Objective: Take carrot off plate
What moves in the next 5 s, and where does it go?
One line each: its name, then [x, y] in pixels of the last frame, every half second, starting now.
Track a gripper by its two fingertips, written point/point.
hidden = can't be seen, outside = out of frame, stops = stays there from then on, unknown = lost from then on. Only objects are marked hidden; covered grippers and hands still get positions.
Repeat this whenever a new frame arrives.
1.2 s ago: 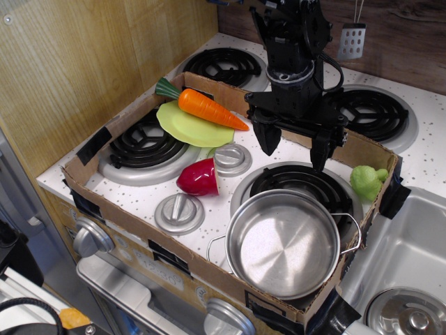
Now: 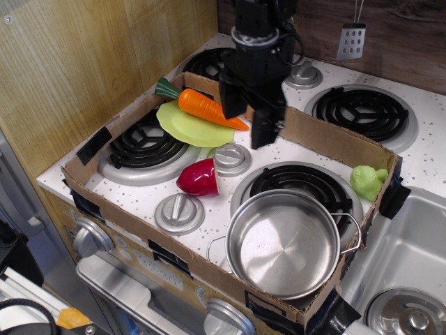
orange toy carrot: [202, 106] [202, 106] [202, 106] [202, 106] [202, 106] [200, 107] [197, 92] [190, 96] [169, 98] [153, 108] [134, 141]
black robot gripper: [229, 118]/[256, 148] [213, 85]/[225, 109] [199, 84]/[206, 107] [195, 85]/[200, 108] [191, 97]/[194, 120] [192, 104]/[194, 122] [194, 92]/[195, 106] [190, 98]/[191, 113] [169, 101]/[170, 117] [154, 113]/[158, 128] [132, 149]/[135, 164]

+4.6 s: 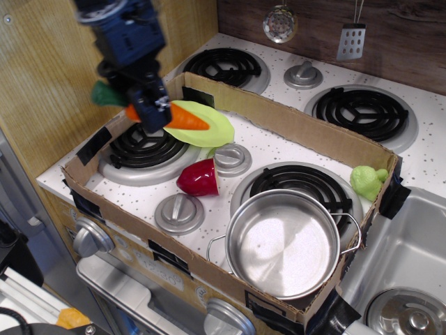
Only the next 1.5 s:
orange toy carrot: [150, 110] [130, 149] [125, 172] [130, 182]
black robot gripper: [151, 116]/[155, 131] [127, 157]/[130, 173] [120, 181]/[121, 197] [121, 183]/[120, 205]

